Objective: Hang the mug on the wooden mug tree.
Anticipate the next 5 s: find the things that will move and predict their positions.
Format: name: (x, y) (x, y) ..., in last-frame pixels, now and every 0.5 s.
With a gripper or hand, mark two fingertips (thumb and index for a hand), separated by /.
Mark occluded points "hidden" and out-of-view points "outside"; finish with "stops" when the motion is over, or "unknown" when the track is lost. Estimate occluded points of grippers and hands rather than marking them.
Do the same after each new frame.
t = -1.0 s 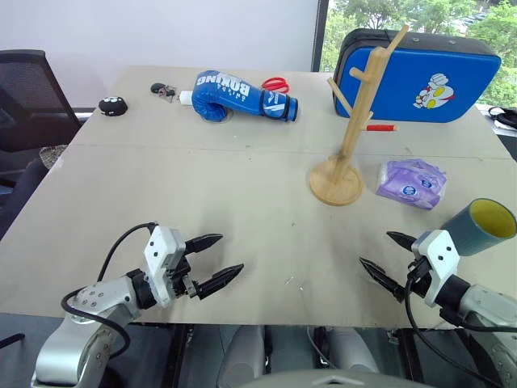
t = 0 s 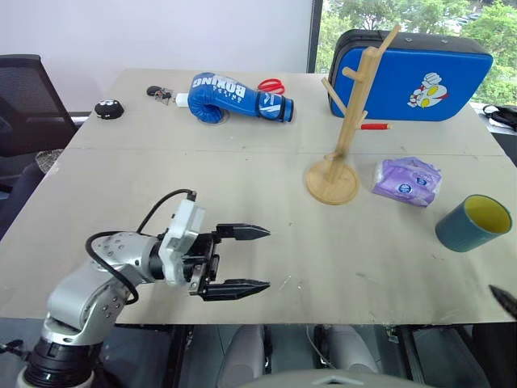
teal mug with yellow interior: (473, 223) (481, 217) (477, 226) (479, 228) (464, 225) (448, 220) (443, 214) (437, 208) (403, 172) (364, 152) (376, 159)
left gripper: (271, 233)/(271, 285) (271, 226)/(271, 280) (271, 226)/(272, 279) (268, 225)/(271, 276) (264, 226)/(268, 276) (261, 225)/(265, 276) (260, 222)/(264, 273) (258, 217)/(264, 266) (241, 213)/(254, 256) (225, 209)/(246, 247) (228, 204)/(249, 239)
right gripper: (515, 264)/(489, 285) (515, 213)/(501, 229) (515, 225)/(506, 242) (515, 223)/(509, 237) (495, 213)/(484, 230) (472, 207)/(464, 226) (462, 212)/(457, 223) (456, 202)/(451, 213) (418, 159)/(415, 171) (376, 130)/(373, 142) (418, 130)/(405, 154)
human hand: outside outside (468, 361)/(456, 373) (487, 365)/(478, 364) (486, 364)/(474, 369) (485, 363)/(477, 367) (484, 361)/(474, 373) (484, 358)/(473, 366) (482, 356)/(471, 359) (481, 356)/(469, 356) (484, 361)/(483, 373)

